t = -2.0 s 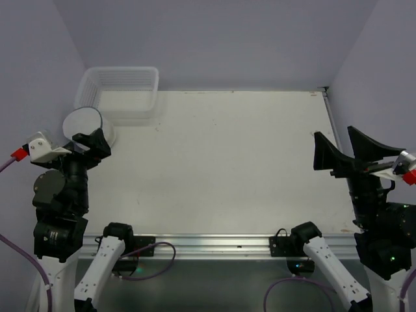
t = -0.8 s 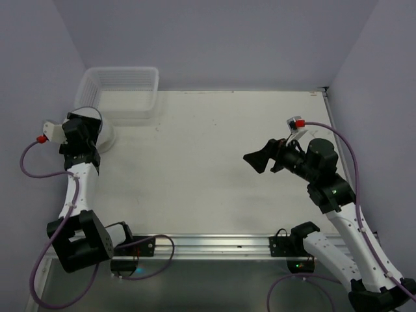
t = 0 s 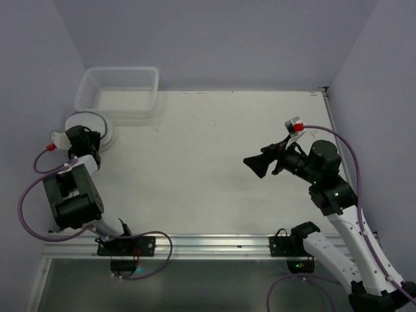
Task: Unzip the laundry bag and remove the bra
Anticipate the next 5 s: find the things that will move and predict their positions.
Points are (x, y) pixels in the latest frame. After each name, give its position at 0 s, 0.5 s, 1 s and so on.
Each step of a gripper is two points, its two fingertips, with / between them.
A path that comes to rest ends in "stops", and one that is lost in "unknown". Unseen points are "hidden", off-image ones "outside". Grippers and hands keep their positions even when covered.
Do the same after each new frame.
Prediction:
white mesh laundry bag: (90, 132) (121, 140) (199, 151) (209, 160) (211, 159) (210, 159) (216, 161) (218, 162) (219, 162) (218, 161) (216, 159)
robot's left gripper: (94, 140)/(95, 133) (121, 134)/(121, 134) (203, 150)/(203, 150) (173, 162)/(187, 158) (187, 170)/(201, 163) (188, 174)/(198, 169) (188, 144)/(202, 139) (177, 149)/(194, 142) (196, 172)/(211, 165) (196, 160)/(208, 156) (190, 158)/(206, 151)
robot's right gripper: (245, 159)/(261, 150) (245, 160)/(259, 150) (247, 156)/(262, 148) (244, 155)/(261, 151) (225, 134)/(244, 134) (217, 152)/(233, 153) (213, 178)/(226, 177) (220, 169)/(237, 168) (239, 151)/(255, 154) (225, 171)/(236, 172) (222, 170)/(232, 172)

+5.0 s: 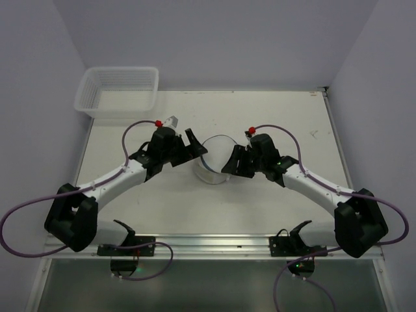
robot's left gripper: (189, 158)/(206, 151) (203, 171)/(212, 164) (214, 164)/(214, 164) (215, 161)/(215, 161) (216, 160)/(216, 160) (216, 160)/(216, 160) (215, 158)/(215, 158) (215, 159)/(215, 159) (211, 160)/(211, 160) stops
robot's right gripper: (222, 170)/(232, 172) (221, 169)/(230, 171) (229, 163)/(238, 164) (229, 174)/(234, 175) (226, 173)/(230, 174) (227, 175)/(231, 176) (230, 171)/(234, 172) (232, 170)/(236, 171) (235, 170)/(241, 170) (232, 175)/(237, 174) (226, 172)/(231, 171)

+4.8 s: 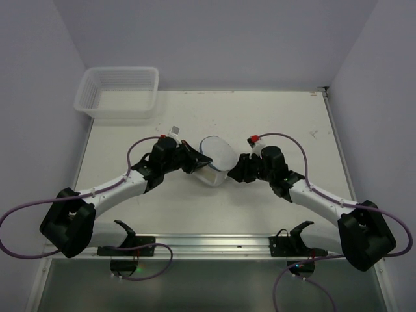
white mesh laundry bag: (216, 161) (215, 161) (211, 160) (217, 155) (218, 152) (215, 154) (214, 154) (221, 152) (224, 149) stops
robot's left gripper: (211, 160)/(211, 160) (211, 160)/(211, 160) (203, 156)/(203, 156) (204, 147)/(205, 147) (191, 157)/(204, 146) (207, 165)/(212, 160) (204, 156)/(204, 156) (204, 143)/(206, 143) (191, 154)/(205, 144) (212, 158)/(212, 158) (204, 153)/(204, 153)
robot's right gripper: (228, 173)/(233, 172) (226, 172)/(230, 171) (231, 166)/(231, 166) (233, 169)/(233, 169) (218, 170)/(218, 170) (214, 170)/(214, 170) (238, 159)/(238, 159) (233, 163)/(233, 163) (215, 168)/(215, 168) (215, 165)/(215, 165) (244, 159)/(244, 159)

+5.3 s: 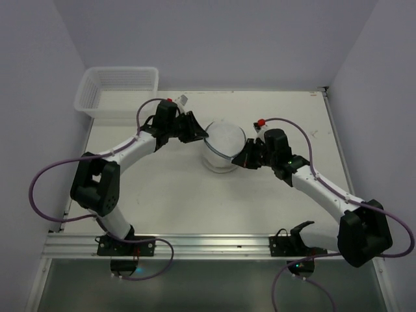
white mesh laundry bag: (224, 147) (227, 150) (222, 150) (221, 147) (222, 145) (223, 145) (220, 147) (215, 150) (216, 152) stops
robot's left gripper: (203, 137)/(208, 135) (197, 151)/(210, 142) (215, 157)/(215, 157) (205, 146)/(205, 146) (192, 150)/(206, 141) (214, 159)/(216, 158) (206, 160)/(206, 160) (209, 159)/(209, 159) stops
robot's right gripper: (233, 161)/(233, 161) (215, 162)/(215, 162) (222, 164)/(222, 164) (245, 160)/(245, 160) (223, 167)/(223, 167) (220, 165)/(220, 165) (243, 162)/(243, 162) (216, 170)/(223, 170) (211, 170)/(217, 170) (210, 165)/(214, 165) (211, 165)/(213, 165)

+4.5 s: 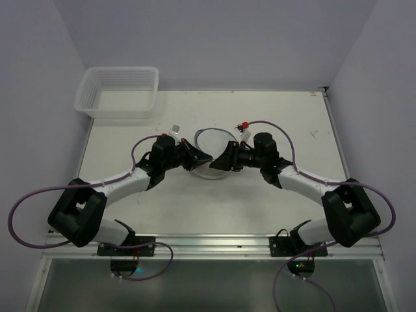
white mesh laundry bag: (215, 153) (214, 154) (213, 155) (215, 157) (216, 159) (216, 159) (214, 159) (213, 160) (215, 173) (216, 185) (216, 185)
robot's left gripper: (212, 158)/(212, 158) (212, 158)/(212, 158) (209, 163)/(209, 163) (201, 175)/(206, 169) (183, 146)/(196, 139) (189, 147)/(202, 143) (182, 150)/(196, 146) (177, 151)/(191, 146) (175, 152)/(189, 147) (175, 148)/(190, 144) (205, 153)/(221, 153)
robot's right gripper: (210, 165)/(214, 165) (211, 165)/(213, 165) (230, 165)/(230, 165) (245, 159)/(247, 160) (235, 155)/(247, 156) (234, 151)/(246, 153) (233, 154)/(233, 154) (229, 156)/(229, 156) (217, 196)/(218, 192) (217, 194)/(221, 187) (240, 158)/(251, 159)

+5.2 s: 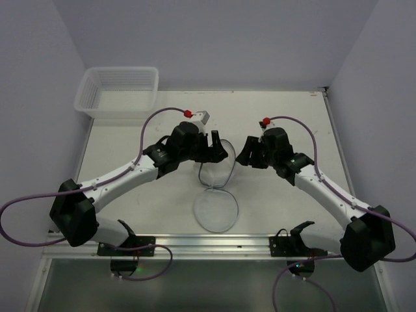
white bra: (216, 166) (217, 166) (217, 166) (217, 165) (220, 163) (222, 160) (220, 158) (225, 130) (157, 90) (133, 82) (120, 91)
robot's left gripper: (210, 153)/(227, 154) (213, 158)/(230, 159) (211, 159)/(229, 160) (214, 157)/(235, 160) (218, 163)/(222, 163) (224, 156)/(224, 156) (221, 152)/(221, 152) (220, 113)/(220, 113) (137, 59)/(137, 59) (122, 64)/(122, 64) (103, 95)/(109, 88)
robot's right gripper: (237, 159)/(247, 160) (232, 160)/(241, 162) (237, 164)/(238, 165) (236, 165)/(236, 165) (236, 166)/(236, 166) (237, 166)/(237, 166) (239, 167)/(239, 167) (239, 169)/(239, 169) stops

